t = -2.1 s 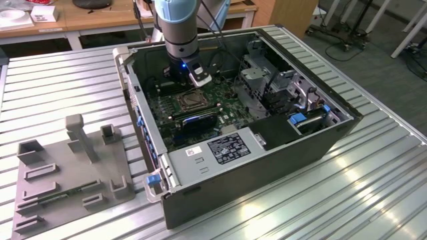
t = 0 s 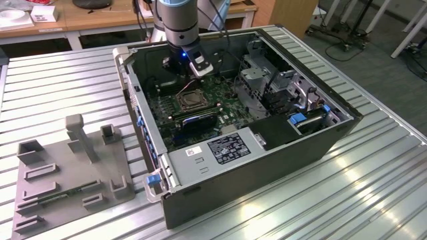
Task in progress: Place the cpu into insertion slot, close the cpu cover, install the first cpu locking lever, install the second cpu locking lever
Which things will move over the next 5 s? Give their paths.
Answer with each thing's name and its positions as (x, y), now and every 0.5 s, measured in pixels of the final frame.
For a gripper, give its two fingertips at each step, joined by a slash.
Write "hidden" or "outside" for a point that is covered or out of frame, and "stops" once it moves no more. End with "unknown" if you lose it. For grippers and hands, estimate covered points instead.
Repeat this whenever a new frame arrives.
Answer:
gripper: (189, 82)/(189, 82) (189, 80)/(189, 80) (189, 78)/(189, 78) (189, 76)/(189, 76) (189, 73)/(189, 73) (189, 72)/(189, 72) (188, 73)/(187, 73) (187, 76)/(187, 76) (187, 79)/(187, 79) stops

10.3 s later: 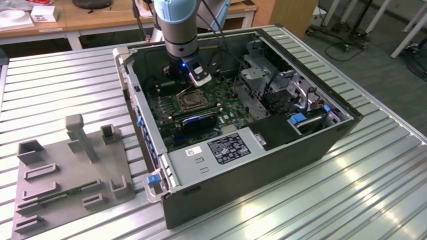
gripper: (189, 87)/(189, 87) (189, 87)/(189, 87) (189, 86)/(189, 86) (189, 82)/(189, 82) (189, 79)/(189, 79) (189, 77)/(189, 77) (189, 75)/(189, 75) (189, 73)/(189, 73) (189, 73)/(189, 73) (187, 74)/(187, 74) (186, 77)/(186, 77)

